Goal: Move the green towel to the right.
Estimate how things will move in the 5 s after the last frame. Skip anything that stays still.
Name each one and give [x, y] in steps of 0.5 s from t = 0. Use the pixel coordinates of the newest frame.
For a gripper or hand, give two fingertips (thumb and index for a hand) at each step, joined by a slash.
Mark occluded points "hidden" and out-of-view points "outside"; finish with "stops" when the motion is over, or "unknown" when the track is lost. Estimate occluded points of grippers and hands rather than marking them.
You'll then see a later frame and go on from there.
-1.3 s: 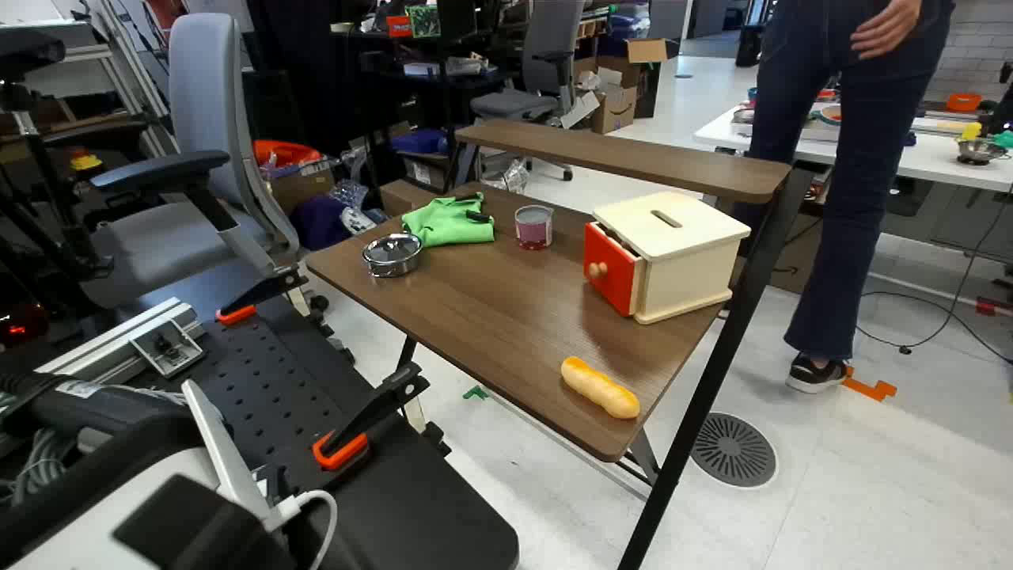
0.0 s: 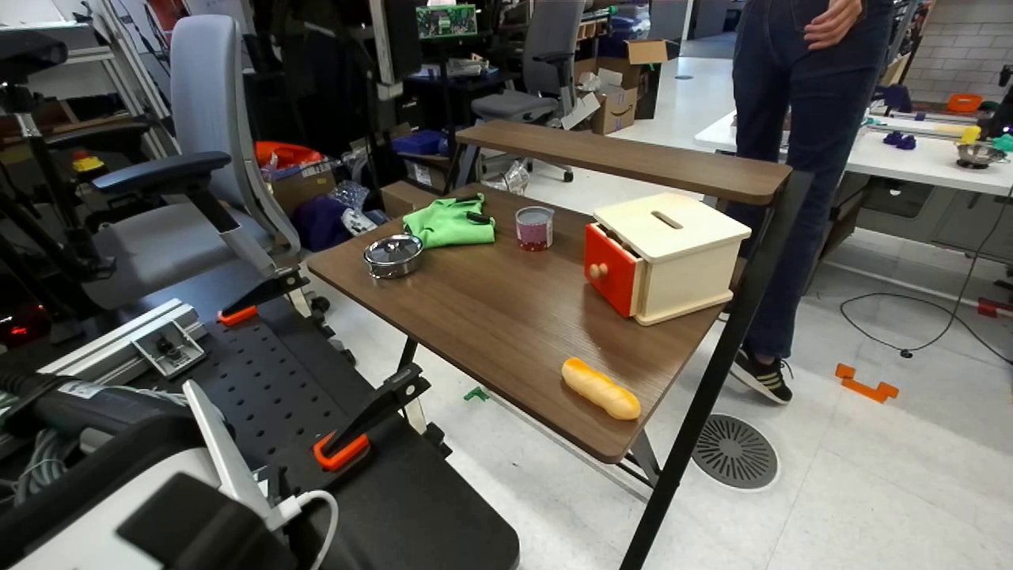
green towel: [449, 222] [449, 222] [449, 222] [449, 222] [449, 222] [449, 222] [449, 223] [452, 226] [461, 240] [471, 260] [477, 271]
human hand: [812, 21]/[804, 30] [808, 20]/[800, 30] [803, 18]/[795, 26] [819, 27]/[811, 35] [969, 51]/[959, 62] outside outside outside outside outside outside
gripper: [381, 126]/[306, 95] [388, 185]/[331, 165] [429, 197]/[384, 188] [446, 210]/[407, 201] [450, 212]/[415, 204] [452, 221]/[419, 212] [457, 233]/[425, 224] [460, 237]/[427, 229] [468, 251]/[433, 243] [479, 272]/[441, 262] [497, 294]/[457, 283]

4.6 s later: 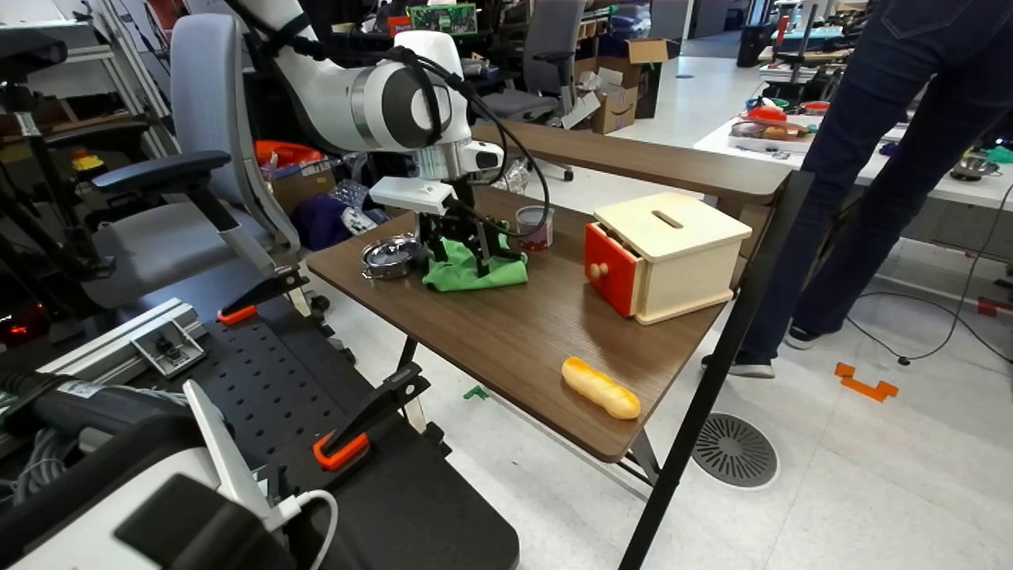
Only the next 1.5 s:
green towel: [473, 264] [478, 272] [483, 280] [488, 287]
gripper: [483, 276]/[444, 266] [499, 297]/[459, 286] [502, 300]/[461, 288] [511, 276]/[469, 265]

